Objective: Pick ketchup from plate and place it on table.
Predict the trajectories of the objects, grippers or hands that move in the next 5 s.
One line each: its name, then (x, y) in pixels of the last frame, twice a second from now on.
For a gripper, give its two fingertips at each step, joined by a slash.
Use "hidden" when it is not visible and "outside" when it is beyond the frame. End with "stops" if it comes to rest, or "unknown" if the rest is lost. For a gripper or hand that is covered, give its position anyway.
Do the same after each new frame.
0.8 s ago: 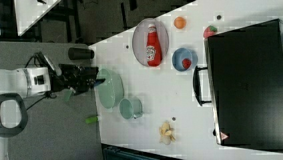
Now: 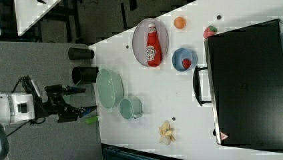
red ketchup bottle: (153, 48) (153, 48) (153, 48) (153, 48) (153, 48) (153, 47) (152, 47) (151, 47) (143, 53) (133, 62) (123, 70)
black robot gripper: (97, 107)/(86, 90) (115, 93)/(103, 81) (132, 80)/(120, 72) (141, 69)/(130, 64) (150, 57)/(141, 56) (154, 55)/(146, 55) (158, 54)/(150, 55) (161, 54)/(154, 54) (154, 62)/(147, 63) (144, 72)/(136, 73) (134, 82)/(125, 84)

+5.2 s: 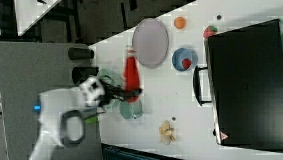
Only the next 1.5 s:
red ketchup bottle: (131, 78) (163, 89) (166, 90) (169, 90)
black robot gripper: (142, 91)/(133, 91) (167, 101)/(160, 99) (158, 98)/(148, 92) (148, 94)/(136, 85)

